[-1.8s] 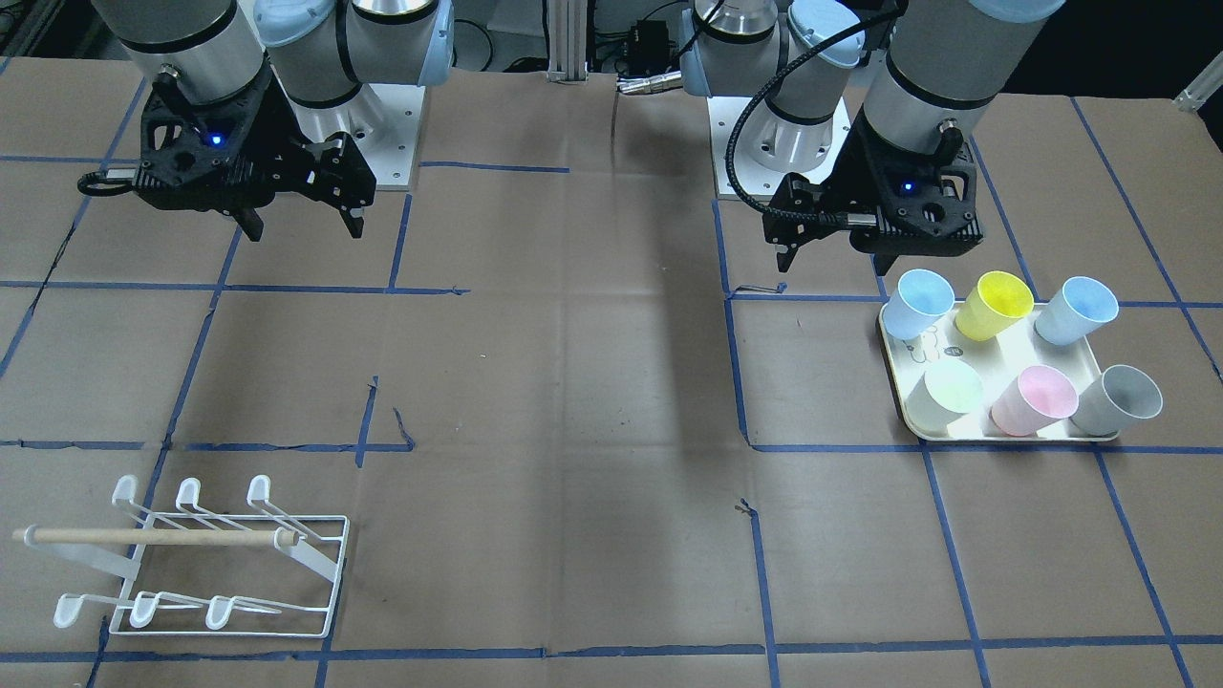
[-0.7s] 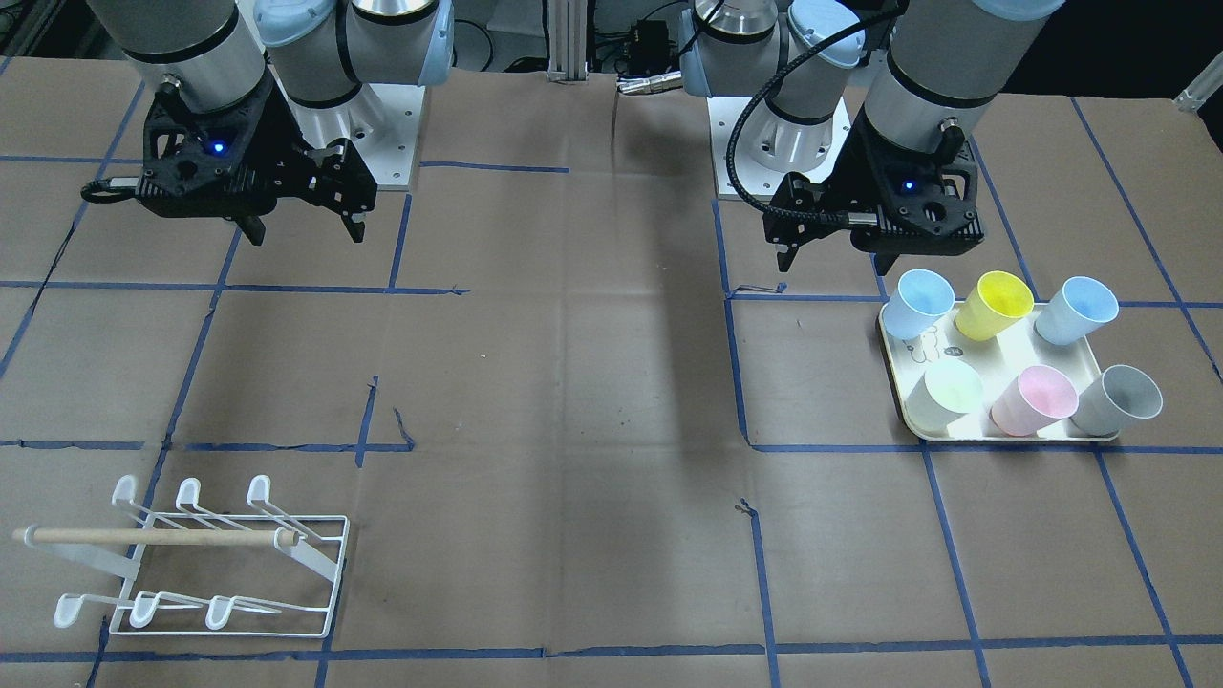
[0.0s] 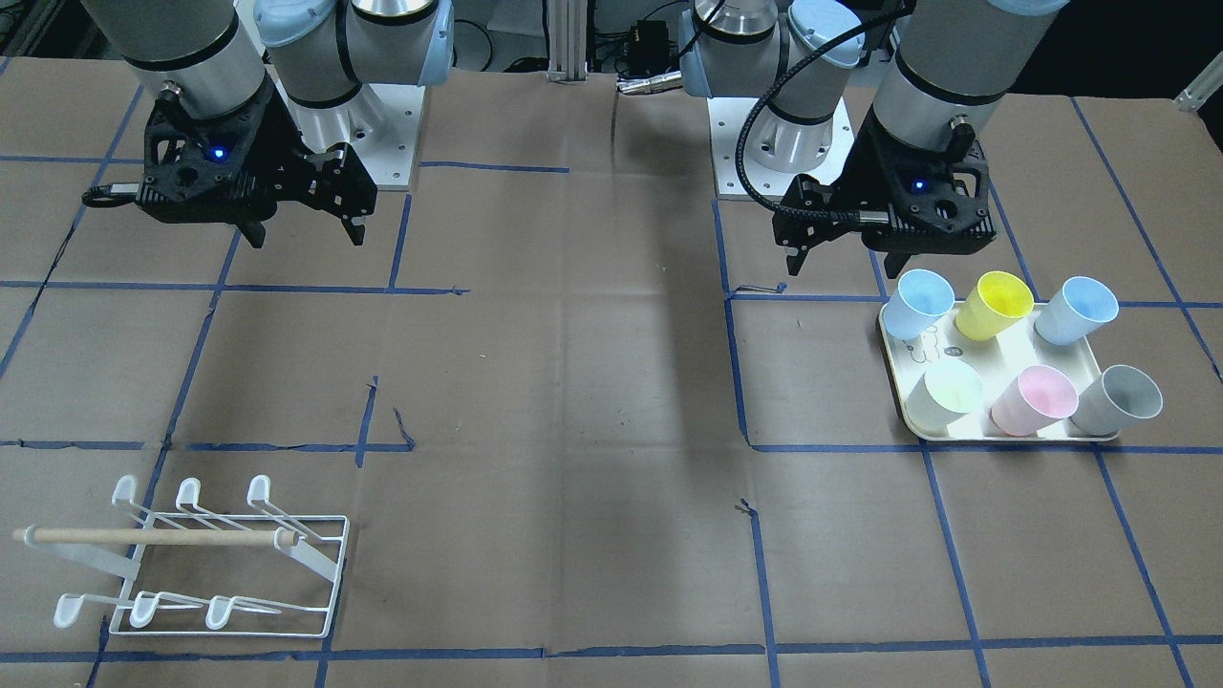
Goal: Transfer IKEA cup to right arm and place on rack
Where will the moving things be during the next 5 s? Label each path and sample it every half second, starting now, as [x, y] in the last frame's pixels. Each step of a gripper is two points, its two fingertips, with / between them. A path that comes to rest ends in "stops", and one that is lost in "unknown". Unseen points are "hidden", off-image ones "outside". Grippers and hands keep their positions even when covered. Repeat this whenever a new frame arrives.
white cup: [944, 396] [944, 396] [944, 396] [944, 396] [944, 396] [944, 396] [944, 396] [950, 391] [979, 370] [1008, 349] [1028, 337]
robot's left gripper: [887, 273]/[798, 271] [973, 286]/[886, 285] [1037, 300]/[957, 297] [1010, 332]/[936, 330] [973, 367]/[905, 365] [957, 380]/[892, 377] [956, 388]/[897, 386] [941, 391]/[914, 390] [937, 390]/[935, 390] [981, 345]/[980, 345] [1012, 315]/[1010, 315]
robot's right gripper: [356, 238]/[266, 240] [356, 238]/[266, 240] [357, 238]/[267, 240] [358, 239]/[268, 241] [358, 239]/[268, 241] [358, 239]/[269, 241] [360, 241]/[270, 243] [359, 243]/[270, 244] [360, 243]/[271, 245] [389, 276]/[305, 279] [431, 319]/[367, 318]

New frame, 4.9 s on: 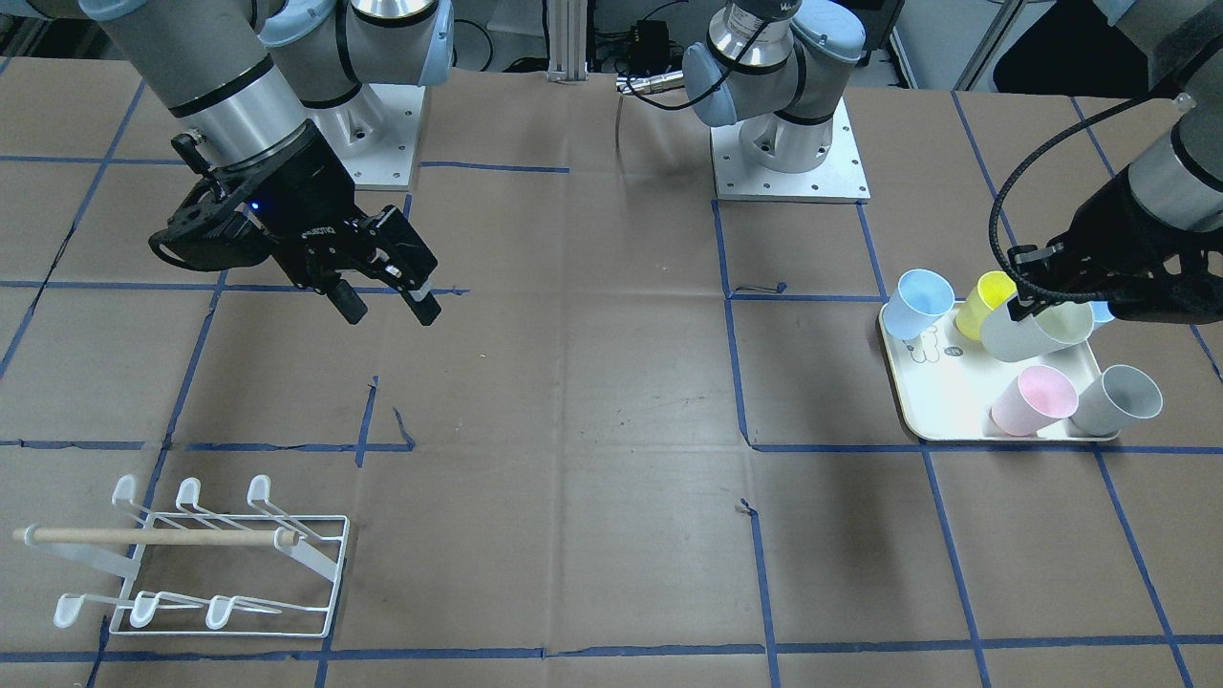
white cup: [1034, 331] [978, 390] [916, 435] [833, 440] [712, 407] [611, 377] [596, 361] [589, 354] stops
robot's left gripper: [1014, 314]/[1012, 314] [981, 360]/[979, 359] [885, 397]/[884, 396] [765, 392]/[763, 390] [659, 357]/[657, 355] [598, 322]/[597, 320] [592, 312]/[591, 310] stops
robot's right gripper: [428, 315]/[361, 315] [448, 334]/[405, 331] [449, 327]/[428, 331] [442, 315]/[436, 327] [442, 347]/[439, 351] [438, 373]/[438, 372] [452, 378]/[465, 368] [495, 361]/[501, 353] [537, 353]/[535, 344] [548, 349]/[543, 341] [549, 356]/[545, 348]

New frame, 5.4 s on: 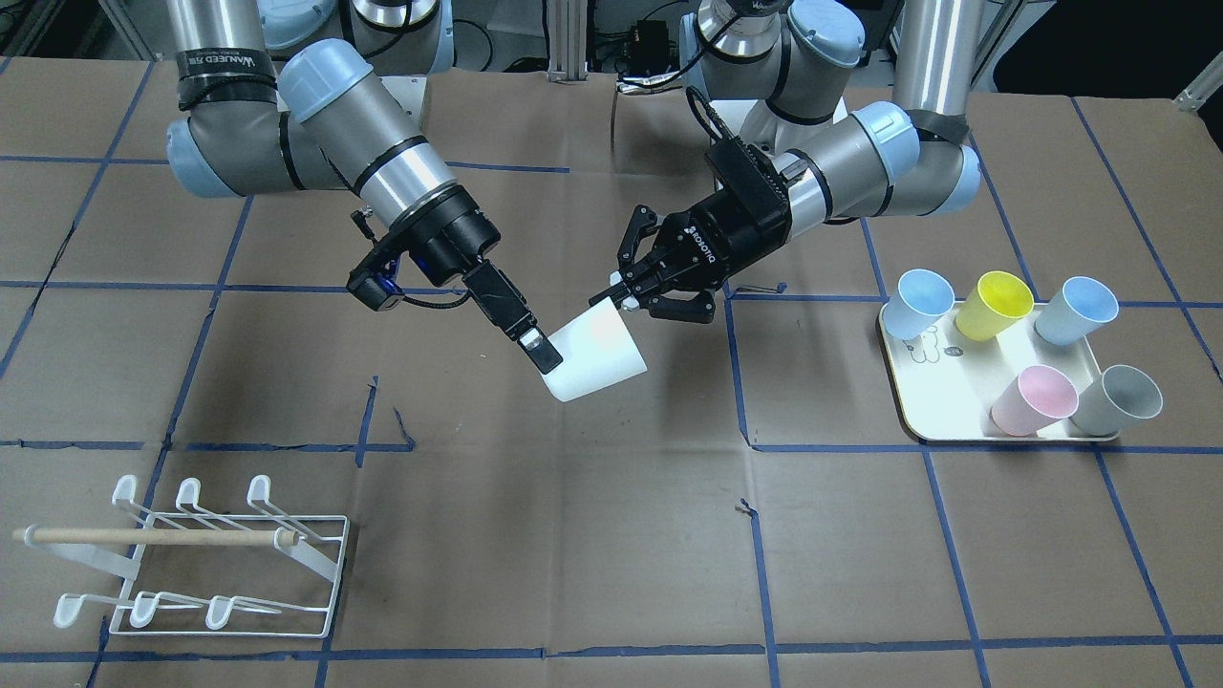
white cup: [589, 354] [589, 354] [589, 354] [590, 354] [592, 354] [594, 354] [594, 354] [592, 358] [581, 381] [476, 433] [368, 489]
robot's left gripper: [593, 313]/[592, 311] [593, 313]/[592, 311] [593, 313]/[592, 311] [594, 314]/[593, 312] [594, 314]/[593, 313] [594, 314]/[593, 313] [600, 322]/[590, 307] [635, 341]/[588, 271] [707, 349]/[647, 277] [761, 394]/[691, 320] [878, 497]/[782, 440]
robot's right gripper: [552, 364]/[547, 355] [563, 376]/[556, 367] [572, 376]/[563, 367] [580, 374]/[571, 365] [585, 378]/[576, 369] [589, 383]/[582, 376] [589, 386]/[582, 378] [591, 385]/[583, 378] [584, 405]/[576, 398] [471, 467]/[454, 471] [367, 494]/[309, 519]

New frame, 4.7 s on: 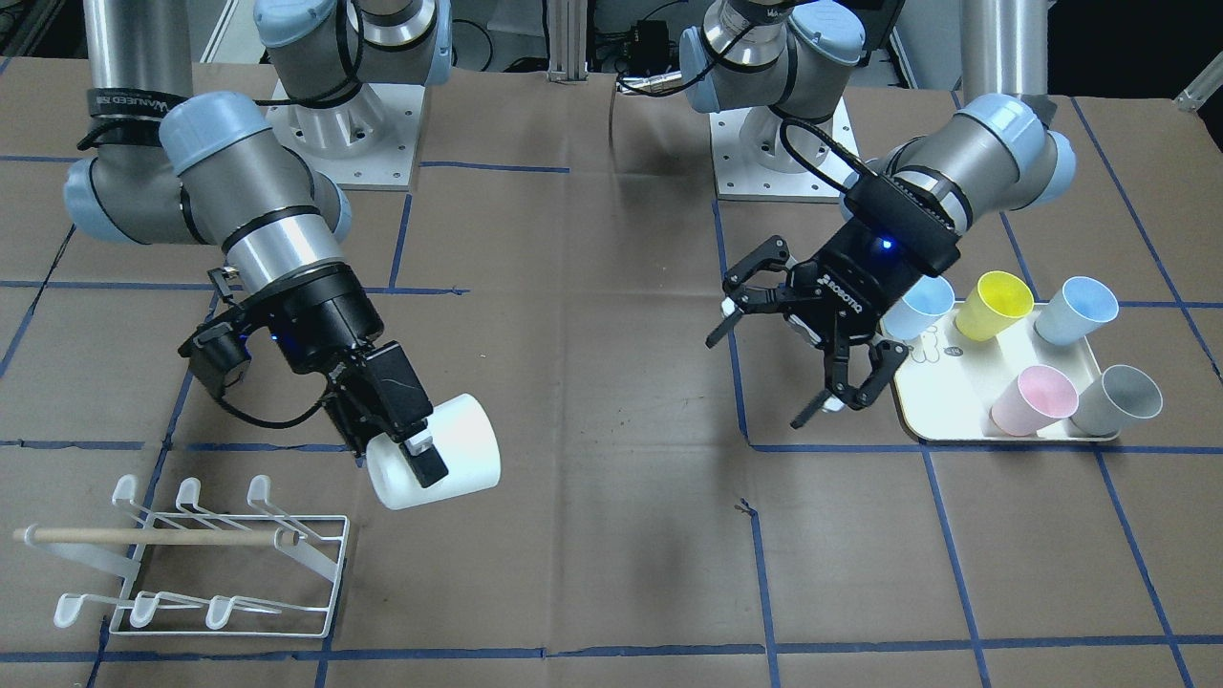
white cup: [434, 453] [335, 506] [238, 559] [199, 605] [195, 618] [198, 625] [211, 628] [225, 630] [237, 633] stops
robot's left gripper: [799, 433]/[719, 360] [888, 498]/[791, 454] [863, 374]/[772, 360] [865, 254]/[777, 248] [912, 232]/[829, 228] [977, 219]/[904, 214] [980, 230]/[912, 226] [956, 265]/[892, 262] [934, 283]/[873, 280] [932, 291]/[872, 289] [915, 297]/[883, 296]
robot's right gripper: [428, 479]/[401, 491] [336, 509]/[266, 535] [281, 565]/[194, 592] [238, 617]/[149, 643] [222, 638]/[137, 663] [239, 630]/[159, 653] [251, 616]/[141, 646] [245, 584]/[135, 617] [297, 440]/[224, 483] [340, 318]/[324, 360] [334, 305]/[345, 336]

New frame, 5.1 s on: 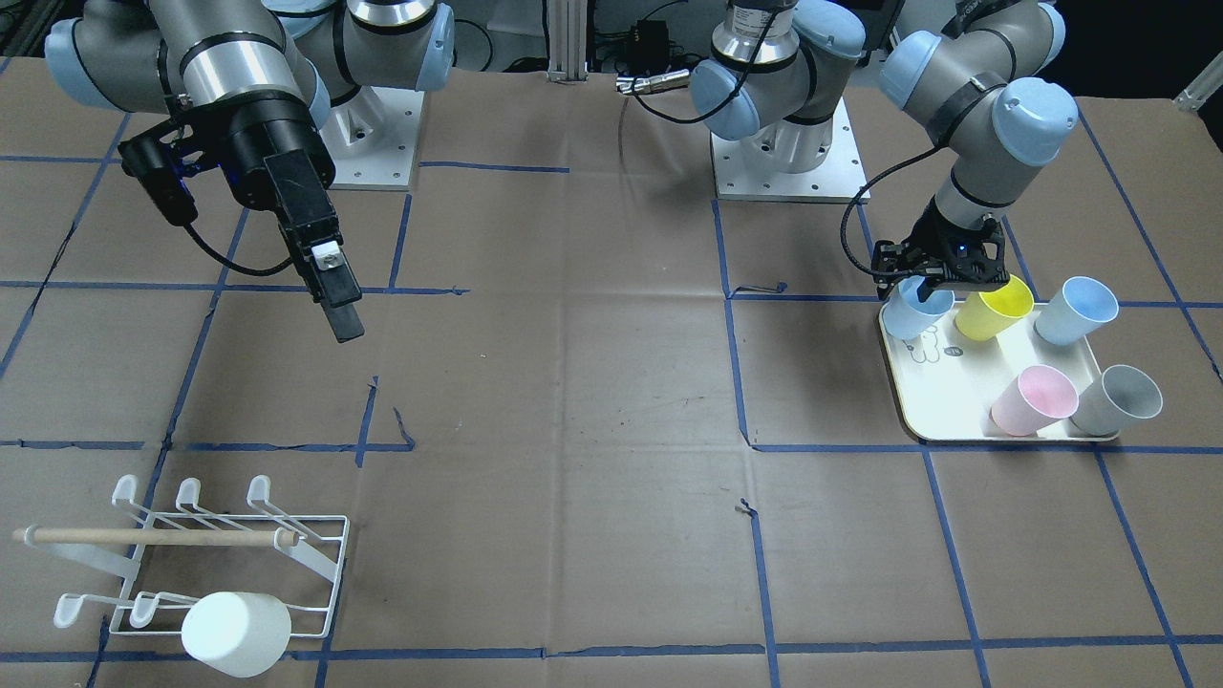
light blue cup: [917, 304] [976, 305] [1035, 305] [1071, 323] [998, 422] [926, 521] [819, 485] [709, 436] [634, 403] [617, 397] [606, 392]
robot's left gripper: [912, 298]/[888, 297] [931, 302]/[929, 302] [1010, 277]/[1008, 277] [1058, 294]/[1056, 293] [1023, 401]/[1021, 400] [916, 473]/[914, 471] [775, 438]/[774, 435] [680, 382]/[679, 380] [624, 363]/[623, 361] [615, 359]/[614, 357] [605, 354]/[604, 353]
robot's right gripper: [329, 305]/[342, 336] [326, 306]/[340, 335] [327, 308]/[340, 336] [340, 310]/[351, 337] [353, 308]/[361, 336] [358, 307]/[366, 335] [361, 315]/[368, 340] [371, 339]/[380, 356] [419, 349]/[438, 353] [469, 370]/[483, 365] [512, 372]/[521, 363]

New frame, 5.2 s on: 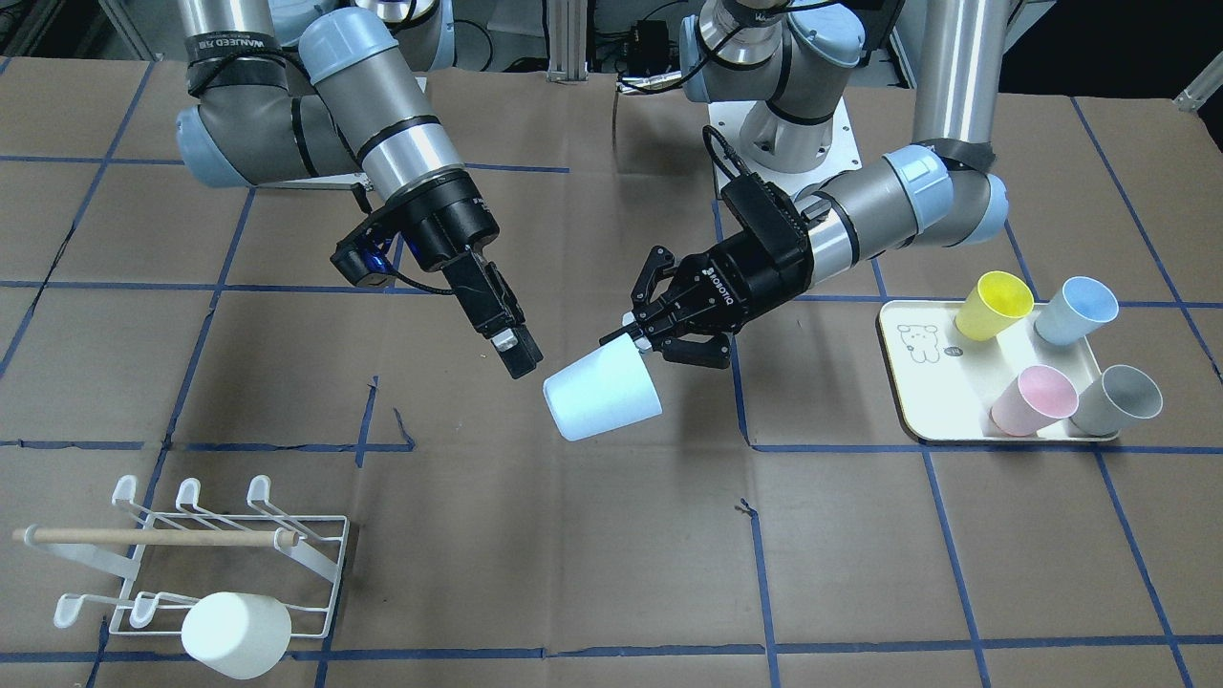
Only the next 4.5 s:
light blue cup: [602, 390] [602, 390] [602, 390] [602, 390] [604, 388] [605, 386] [607, 385] [572, 402] [526, 424] [480, 446]
robot's left gripper: [604, 353]/[603, 351] [603, 353]/[602, 351] [604, 354]/[602, 352] [604, 352]/[602, 350] [604, 350]/[602, 348] [604, 351]/[602, 347] [623, 379]/[597, 335] [654, 388]/[605, 310] [732, 407]/[670, 328] [842, 481]/[761, 421]
robot's right gripper: [524, 371]/[533, 362] [554, 384]/[561, 373] [571, 403]/[575, 388] [579, 418]/[582, 401] [587, 420]/[589, 403] [598, 420]/[598, 407] [598, 420]/[598, 408] [598, 420]/[598, 408] [591, 428]/[592, 414] [478, 481]/[484, 470]

